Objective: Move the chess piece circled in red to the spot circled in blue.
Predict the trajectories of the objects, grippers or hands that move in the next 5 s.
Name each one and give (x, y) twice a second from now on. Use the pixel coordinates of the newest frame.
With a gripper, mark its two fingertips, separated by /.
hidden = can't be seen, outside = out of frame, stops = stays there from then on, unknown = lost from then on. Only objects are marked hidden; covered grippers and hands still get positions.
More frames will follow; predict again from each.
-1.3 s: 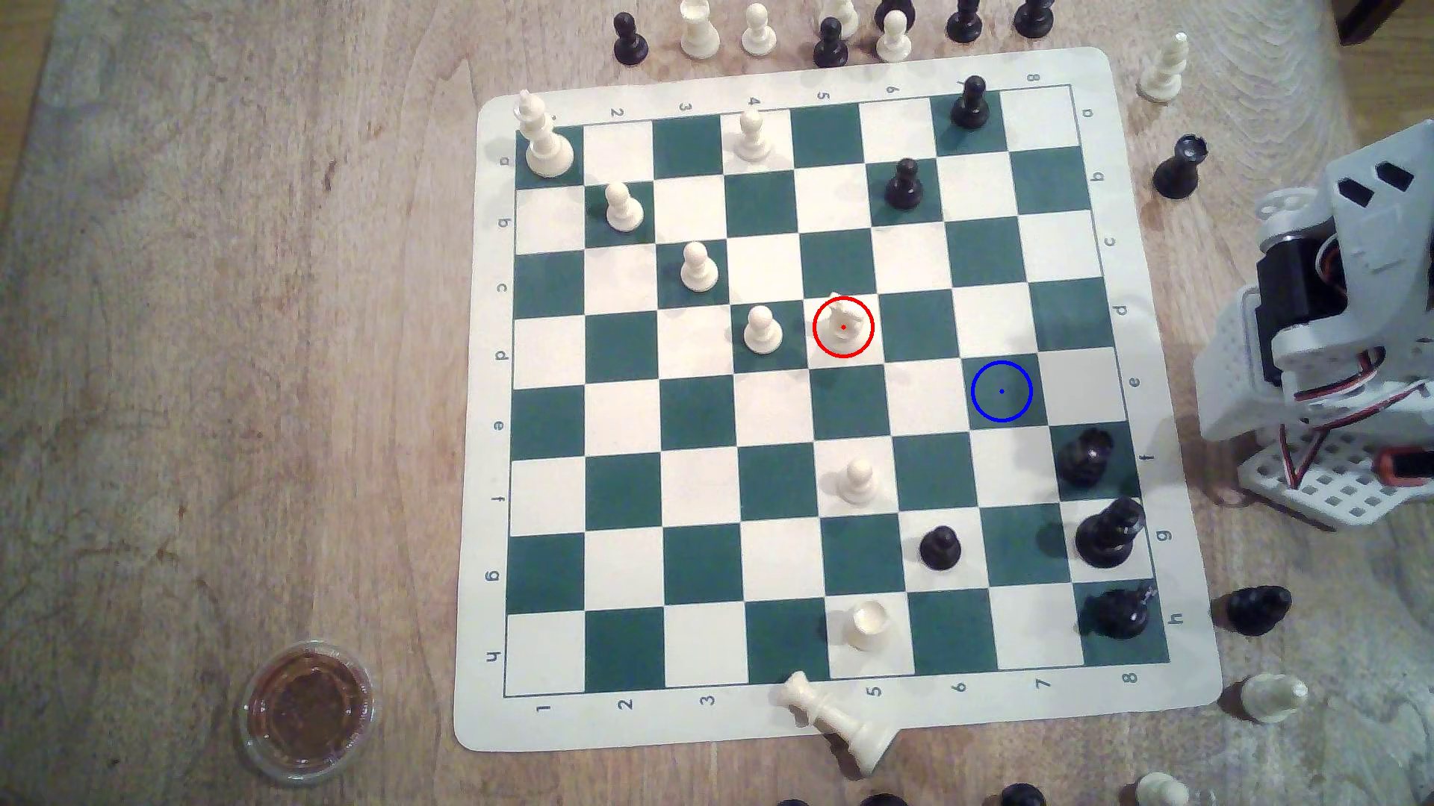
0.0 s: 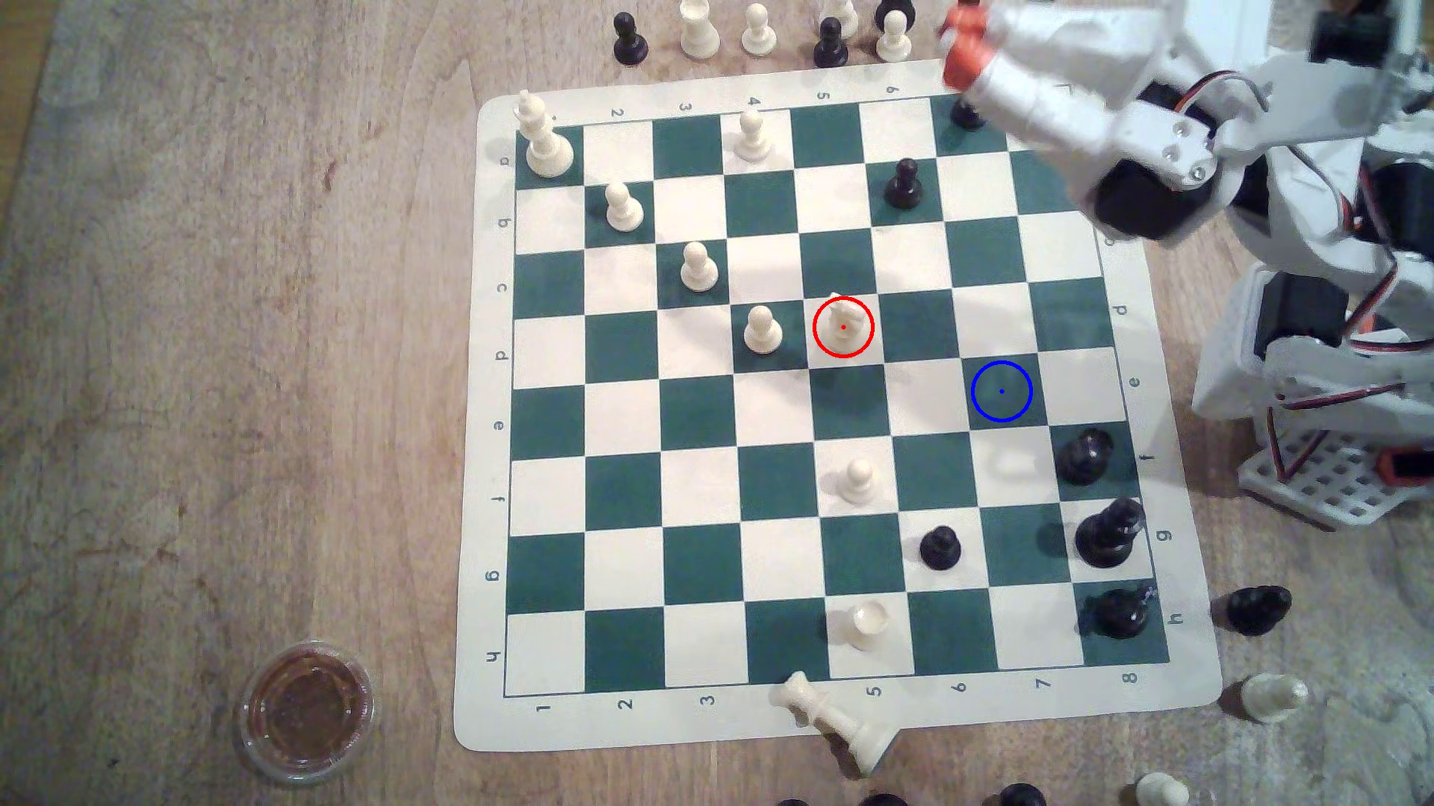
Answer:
gripper: (896, 81)/(896, 81) (889, 191)/(898, 201) (884, 200)/(903, 218) (995, 243)/(1017, 259) (1007, 287)/(1032, 303) (957, 301)/(982, 314) (892, 298)/(918, 310) (861, 305)/(897, 321) (841, 322)/(875, 336) (831, 332)/(858, 343) (827, 329)/(834, 332)

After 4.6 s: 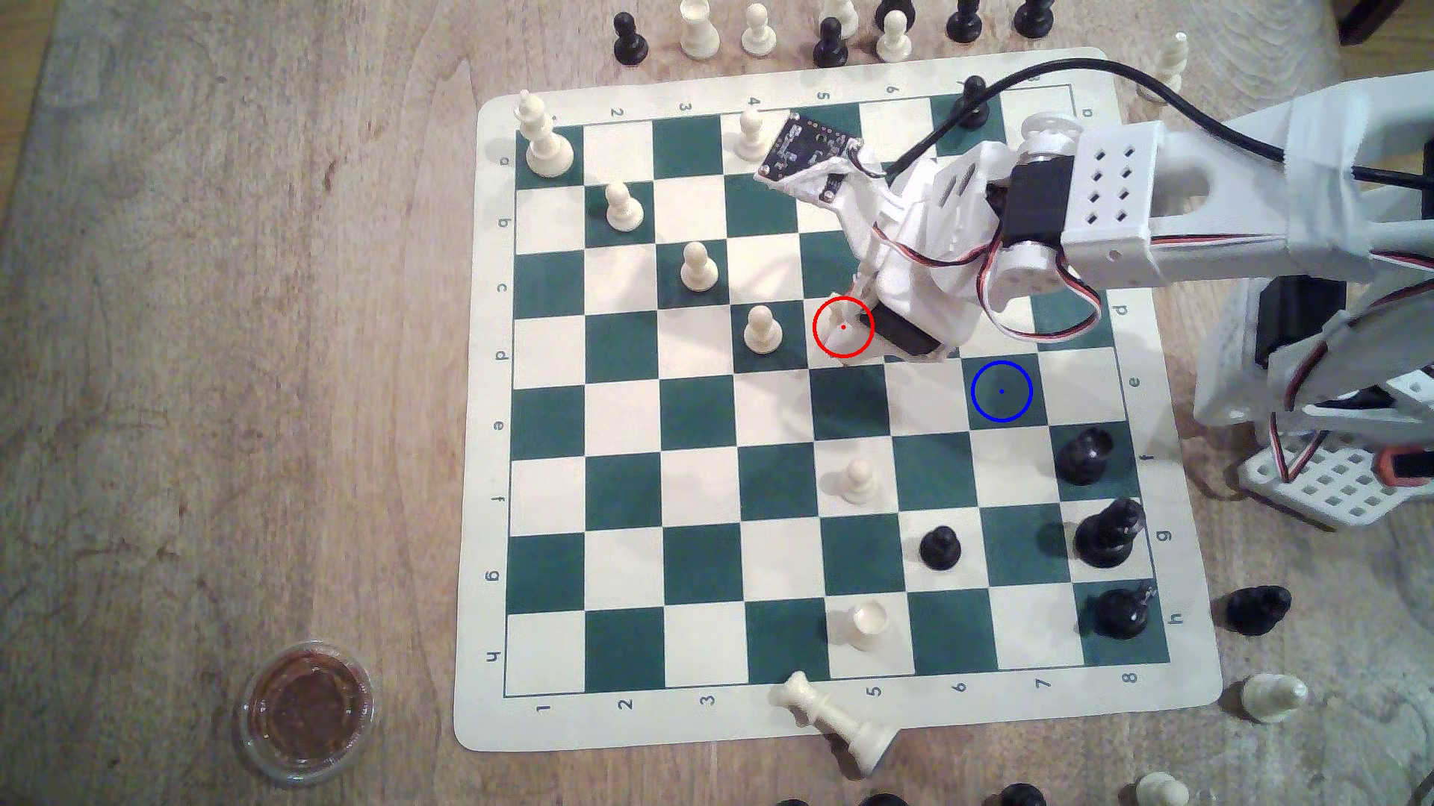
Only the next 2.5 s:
white chess knight: (842, 322) (844, 322) (888, 310) (937, 315) (973, 352) (1008, 390)
gripper: (830, 331)/(854, 341) (828, 329)/(834, 332) (857, 294)/(864, 297) (950, 335)/(956, 338) (985, 382)/(991, 383) (1005, 395)/(1011, 396)

